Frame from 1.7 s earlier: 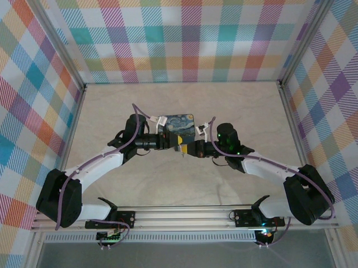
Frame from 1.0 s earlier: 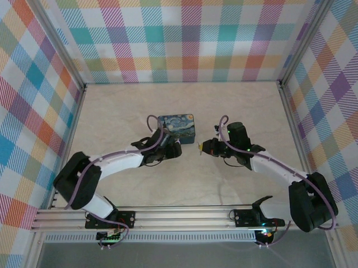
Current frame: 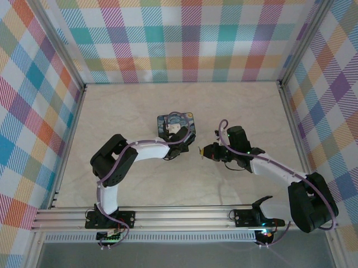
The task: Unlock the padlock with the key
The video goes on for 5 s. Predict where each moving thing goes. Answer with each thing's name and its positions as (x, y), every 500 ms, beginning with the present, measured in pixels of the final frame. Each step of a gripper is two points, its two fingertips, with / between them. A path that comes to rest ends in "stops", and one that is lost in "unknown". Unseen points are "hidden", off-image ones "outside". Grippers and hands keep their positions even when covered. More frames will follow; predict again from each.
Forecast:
blue Starry Night tin box: (177, 127) (177, 129) (178, 129) (175, 128) (168, 129) (165, 132) (164, 134) (163, 135) (162, 136) (161, 136) (158, 135)
small black padlock: hidden hidden hidden (172, 140) (168, 140) (164, 142) (164, 143) (163, 144) (162, 145) (161, 145) (158, 145)
silver keys on a ring: (201, 152) (200, 154) (199, 156) (192, 156) (183, 153) (177, 151) (174, 152) (172, 152) (171, 152) stops
robot's left gripper: (176, 144)/(181, 143) (175, 144)/(180, 144) (177, 145)/(182, 144) (175, 140)/(179, 138) (168, 142)/(172, 138) (166, 143)/(169, 139) (165, 143)/(169, 139) (165, 144)/(168, 140) (163, 146)/(167, 142) (163, 146)/(166, 141) (158, 145)/(162, 141)
robot's right gripper: (202, 153)/(202, 153) (202, 155)/(202, 155) (201, 156)/(201, 156) (193, 160)/(193, 160) (183, 155)/(183, 155) (179, 151)/(179, 151) (175, 153)/(175, 153) (174, 152)/(174, 152) (172, 153)/(172, 153) stops

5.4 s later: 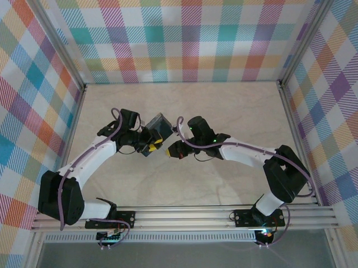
silver keys on a ring: (166, 152) (165, 151) (165, 151) (165, 151) (165, 151) (163, 150) (163, 151) (158, 153) stops

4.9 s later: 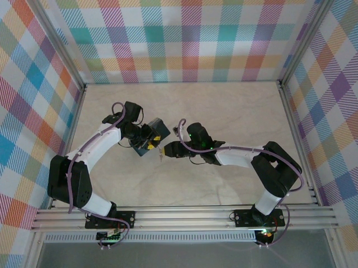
robot's right gripper: (162, 151)/(165, 151) (161, 152)/(163, 152) (160, 153)/(161, 153) (160, 153)/(160, 153) (159, 154)/(159, 154) (160, 149)/(160, 149) (158, 146)/(159, 146) (168, 142)/(172, 140) (160, 156)/(161, 149) (158, 152)/(158, 146) (160, 155)/(161, 149)

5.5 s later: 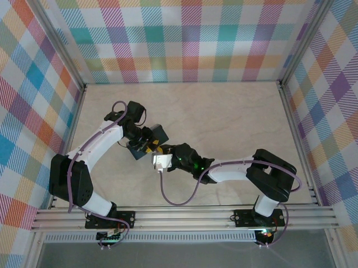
blue Starry Night tin box: (148, 142) (148, 140) (147, 138) (148, 140) (149, 140) (148, 140) (150, 140) (153, 140) (156, 141) (158, 142) (159, 144)
robot's left gripper: (152, 149)/(156, 144) (152, 148)/(155, 144) (154, 144)/(157, 139) (155, 146)/(158, 141) (154, 147)/(158, 142) (152, 145)/(156, 140) (133, 142)/(141, 133) (129, 146)/(139, 140) (135, 149)/(144, 143) stops
robot's right gripper: (158, 154)/(158, 149) (157, 151)/(157, 149) (159, 145)/(160, 145) (158, 146)/(164, 141) (153, 146)/(159, 143) (153, 144)/(155, 144) (160, 146)/(161, 145) (162, 139)/(163, 137) (161, 134)/(162, 133) (161, 135)/(163, 129) (160, 144)/(162, 135)

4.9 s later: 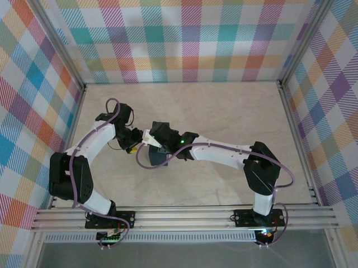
small black padlock: hidden hidden (166, 141) (165, 141) (164, 141) (164, 137) (164, 132) (163, 129) hidden (221, 145) (221, 145)
silver keys on a ring: hidden hidden (170, 148) (170, 149) hidden hidden hidden hidden hidden (222, 151) hidden
robot's left gripper: (137, 149)/(145, 143) (137, 148)/(145, 142) (138, 148)/(146, 142) (138, 148)/(146, 142) (138, 148)/(146, 141) (137, 150)/(145, 144) (144, 156)/(152, 150) (142, 154)/(150, 148) (134, 148)/(142, 141) (131, 147)/(140, 141) (127, 148)/(136, 142)
robot's right gripper: (161, 142)/(163, 134) (158, 142)/(162, 133) (170, 128)/(178, 122) (164, 139)/(174, 134) (165, 145)/(173, 141) (166, 140)/(171, 139) (165, 135)/(170, 134) (171, 129)/(176, 128) (215, 141)/(221, 142) (210, 137)/(223, 139) (159, 142)/(177, 137)

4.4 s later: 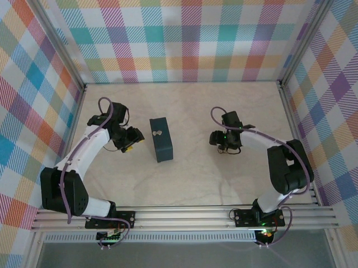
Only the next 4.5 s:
blue Starry Night tin box: (162, 140) (162, 140) (161, 139) (162, 138) (175, 119) stops
robot's left gripper: (132, 147)/(141, 141) (128, 147)/(137, 141) (125, 149)/(133, 142) (126, 149)/(134, 142) (133, 150)/(141, 143) (145, 137)/(154, 131) (155, 128)/(163, 123) (157, 127)/(165, 122) (132, 123)/(149, 115) (108, 140)/(127, 137)
robot's right gripper: (213, 141)/(226, 144) (166, 140)/(184, 136) (152, 145)/(171, 139) (156, 145)/(171, 141) (172, 124)/(184, 128) (172, 124)/(183, 128) (172, 124)/(184, 129) (181, 125)/(194, 131) (210, 118)/(225, 121) (238, 129)/(257, 131)

